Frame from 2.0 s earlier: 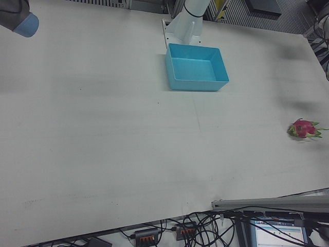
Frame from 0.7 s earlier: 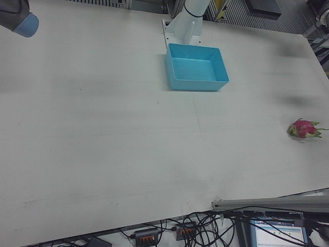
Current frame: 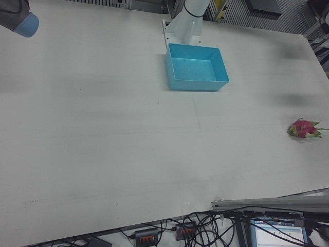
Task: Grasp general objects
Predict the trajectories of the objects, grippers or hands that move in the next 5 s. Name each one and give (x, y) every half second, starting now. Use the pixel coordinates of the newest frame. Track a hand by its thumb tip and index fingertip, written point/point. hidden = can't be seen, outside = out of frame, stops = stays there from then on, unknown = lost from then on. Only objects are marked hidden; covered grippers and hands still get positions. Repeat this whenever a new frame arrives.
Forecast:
white robot hand: outside outside (314, 100)/(328, 133) (309, 103)/(324, 136) (300, 108)/(317, 140) (292, 112)/(310, 145) (286, 113)/(303, 146) (288, 115)/(309, 147) (290, 118)/(306, 143) (292, 121)/(303, 140) (297, 121)/(304, 136)

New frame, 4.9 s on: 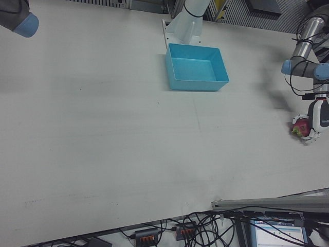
pink dragon fruit: (304, 128) (317, 122) (328, 115) (325, 104) (302, 89) (280, 73) (260, 60) (242, 50) (229, 42) (220, 35) (215, 34)
white robot hand: (294, 123)/(301, 137) (309, 116)/(316, 132) (322, 109)/(328, 127) outside outside outside (260, 44)/(248, 65) (244, 35)/(230, 54) (232, 27)/(218, 46) (224, 20)/(209, 39) (222, 16)/(204, 38)

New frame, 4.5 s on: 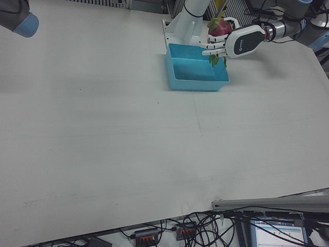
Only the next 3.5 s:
pink dragon fruit: (220, 34) (214, 34) (209, 34) (205, 34) (203, 34) (191, 47) (191, 56) (193, 64)
white robot hand: (224, 19)/(208, 39) (222, 16)/(204, 37) (220, 13)/(199, 36) (219, 10)/(196, 35) (219, 7)/(194, 33) (218, 7)/(193, 31) (222, 11)/(198, 36) (227, 16)/(204, 41)

